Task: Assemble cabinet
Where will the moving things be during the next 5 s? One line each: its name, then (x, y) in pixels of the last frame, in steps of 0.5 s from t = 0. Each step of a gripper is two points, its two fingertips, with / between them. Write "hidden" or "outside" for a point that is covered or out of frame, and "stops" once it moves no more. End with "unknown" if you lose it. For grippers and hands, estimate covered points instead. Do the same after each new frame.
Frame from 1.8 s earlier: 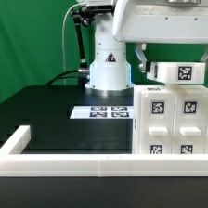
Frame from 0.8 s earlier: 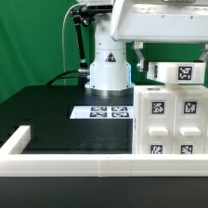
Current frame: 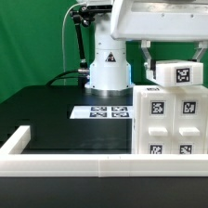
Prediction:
white cabinet top: (175, 72) (174, 72) (176, 73) (179, 73) stops
white cabinet body with doors: (171, 125) (174, 125) (177, 125) (180, 125) stops
gripper: (154, 70)/(188, 70) (155, 70)/(190, 70) (160, 71)/(193, 71) (168, 72)/(191, 71) (172, 71)/(188, 71) (171, 67)/(195, 65) (172, 55)/(199, 49) (172, 53)/outside (168, 53)/outside (169, 54)/outside (170, 53)/outside

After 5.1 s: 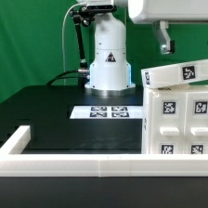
white cabinet top: (180, 73) (180, 73) (180, 73) (180, 73) (180, 73) (177, 73) (175, 72) (177, 73) (179, 74) (181, 74) (181, 74)
white cabinet body with doors: (181, 125) (181, 125) (181, 125) (181, 125) (181, 125) (177, 125) (176, 124) (175, 124) (176, 125) (178, 124) (181, 124)
gripper: (172, 52)/outside (183, 51)/(200, 53) (194, 53)/(189, 56) (196, 61)/(181, 62) (194, 75)/(182, 74) (185, 76)/(179, 75) (180, 76)/(183, 75) (172, 76)/(190, 76) (168, 77)/(195, 78) (166, 78)/(199, 78) (165, 79)/(201, 77)

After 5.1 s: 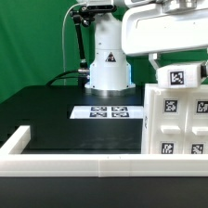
gripper: (166, 80)/(201, 77) (165, 82)/(197, 77) (169, 81)/(191, 77) (177, 80)/(180, 77) (180, 80)/(176, 79) (184, 74)/(181, 71) (187, 67)/(190, 61) (188, 61)/outside (181, 62)/outside (171, 62)/outside (168, 62)/outside

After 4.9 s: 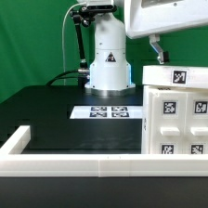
gripper: (168, 62)/outside (173, 64)/outside (176, 65)/(201, 62) (182, 74)/(198, 69) (187, 81)/(201, 77) (183, 82)/(199, 78) (176, 81)/(202, 78) (168, 82)/(202, 80) (164, 82)/(200, 80) (163, 82)/(196, 79) (168, 80)/(188, 77)

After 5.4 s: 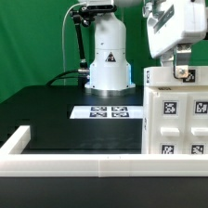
gripper: (170, 80)/(180, 78) (175, 80)/(174, 79) (188, 79)/(174, 80) (190, 78)/(173, 79) (195, 63)/(179, 60) (183, 66)/(190, 61) (173, 66)/(200, 58) (166, 65)/outside (163, 62)/outside (157, 63)/(205, 57) (164, 69)/(198, 63)

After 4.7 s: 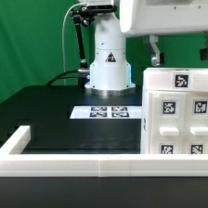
white cabinet top: (180, 80) (180, 80) (180, 80) (180, 80) (180, 80) (177, 80) (177, 80) (178, 80) (177, 80) (175, 79) (176, 78)
white cabinet body with doors: (181, 125) (181, 125) (181, 125) (181, 125) (180, 125) (178, 126) (177, 126) (176, 125) (176, 125) (176, 124) (178, 123)
gripper: (161, 64)/(203, 60) (163, 68)/(194, 64) (165, 70)/(182, 66) (163, 74)/(180, 71) (161, 78)/(176, 74) (161, 77)/(175, 74) (158, 76)/(180, 74) (156, 75)/(188, 75) (160, 74)/(194, 75) (162, 73)/(195, 74) (175, 73)/(199, 75)

